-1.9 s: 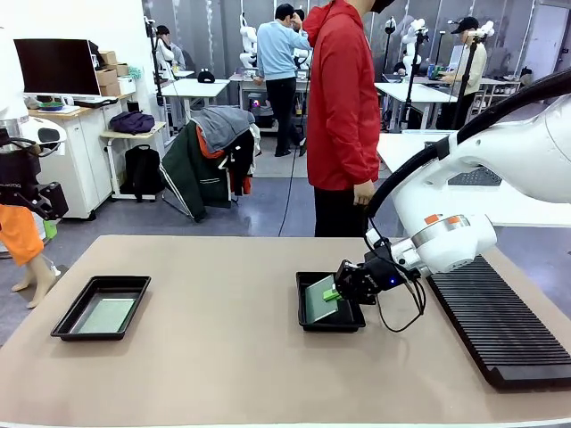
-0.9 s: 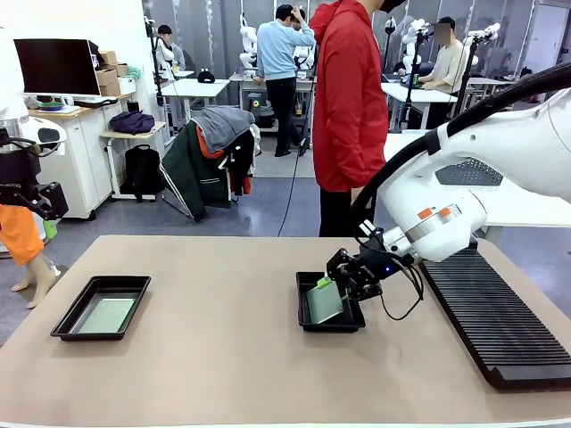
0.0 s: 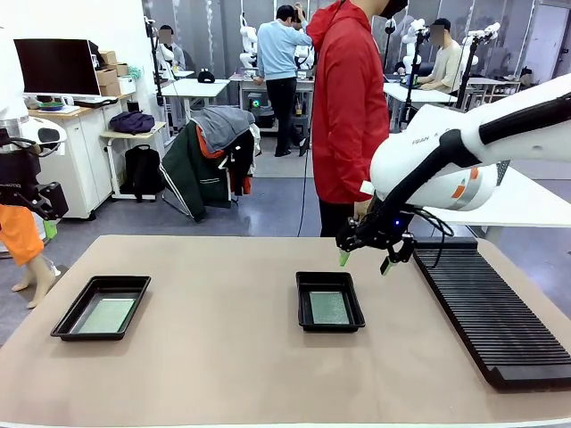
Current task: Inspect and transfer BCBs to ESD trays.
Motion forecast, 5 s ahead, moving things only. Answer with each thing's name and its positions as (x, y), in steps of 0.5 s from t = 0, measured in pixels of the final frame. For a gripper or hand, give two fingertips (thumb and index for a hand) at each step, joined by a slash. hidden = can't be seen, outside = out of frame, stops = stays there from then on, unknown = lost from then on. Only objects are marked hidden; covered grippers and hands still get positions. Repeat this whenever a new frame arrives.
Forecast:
robot's left gripper: (49, 236)/outside (49, 236)/outside (49, 236)/outside (49, 236)/outside (49, 236)/outside (53, 231)/(3, 226) (95, 198)/(43, 192) (181, 193)/(132, 190) (242, 212)/(195, 214) (294, 240)/(250, 244) (317, 261)/(277, 262)
robot's right gripper: (380, 273)/(342, 263) (388, 267)/(349, 258) (388, 267)/(349, 258) (388, 267)/(349, 258) (388, 267)/(349, 258) (390, 264)/(351, 254) (416, 252)/(381, 233) (444, 259)/(414, 235) (461, 265)/(437, 241) stops

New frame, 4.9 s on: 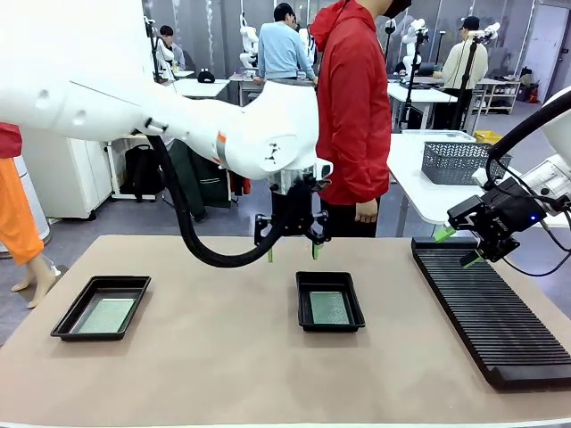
human hand: (377, 217)/(373, 222) (379, 217)/(374, 222) (379, 214)/(374, 220) (378, 211)/(373, 217) (375, 203)/(371, 210) (372, 199)/(368, 204) (368, 198)/(364, 204) (368, 201)/(365, 207) (369, 204)/(365, 210) (370, 207)/(366, 213) (370, 211)/(366, 218)
robot's left gripper: (314, 257)/(273, 258) (326, 277)/(287, 279) (323, 290)/(286, 290) (321, 293)/(284, 293) (321, 293)/(284, 293) (317, 293)/(289, 293) (309, 296)/(295, 297) (302, 299)/(301, 299) stops

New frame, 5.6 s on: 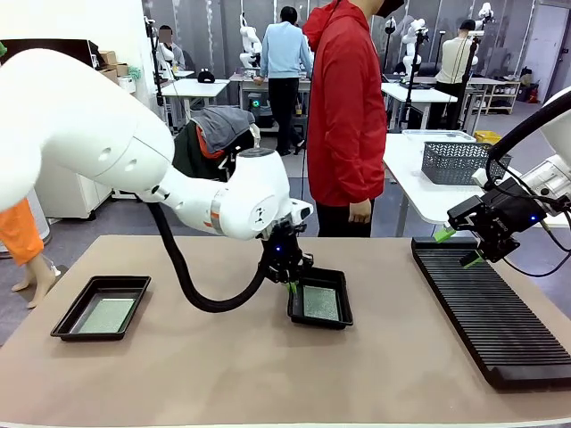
green circuit board: (320, 303) (304, 299) (279, 298) (233, 301) (205, 307) (190, 312) (188, 317) stops
black plastic tray: (319, 298) (301, 293) (275, 291) (229, 294) (200, 300) (185, 305) (183, 311) stops
human hand: (371, 217)/(367, 223) (369, 219)/(364, 225) (366, 220)/(361, 226) (366, 220)/(361, 226) (361, 220)/(356, 226) (359, 220)/(355, 225) (361, 218)/(358, 223) (366, 214)/(362, 219) (371, 208)/(367, 213) (375, 203)/(371, 208) (372, 199)/(368, 205)
robot's left gripper: (294, 291)/(292, 291) (283, 287)/(281, 287) (251, 288)/(250, 289) (202, 291)/(201, 291) (171, 298)/(170, 298) (161, 301)/(160, 301) (160, 308)/(159, 308) (161, 308)/(160, 309) (164, 308)/(157, 310) (170, 301)/(145, 305) (167, 288)/(127, 291)

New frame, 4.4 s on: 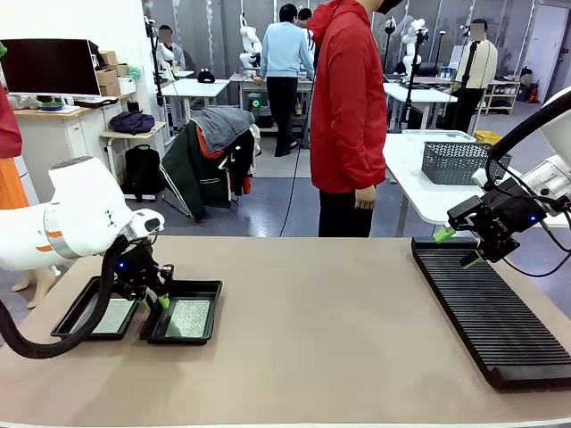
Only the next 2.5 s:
robot's left gripper: (169, 304)/(147, 307) (171, 291)/(132, 294) (151, 277)/(107, 277) (149, 265)/(103, 263) stops

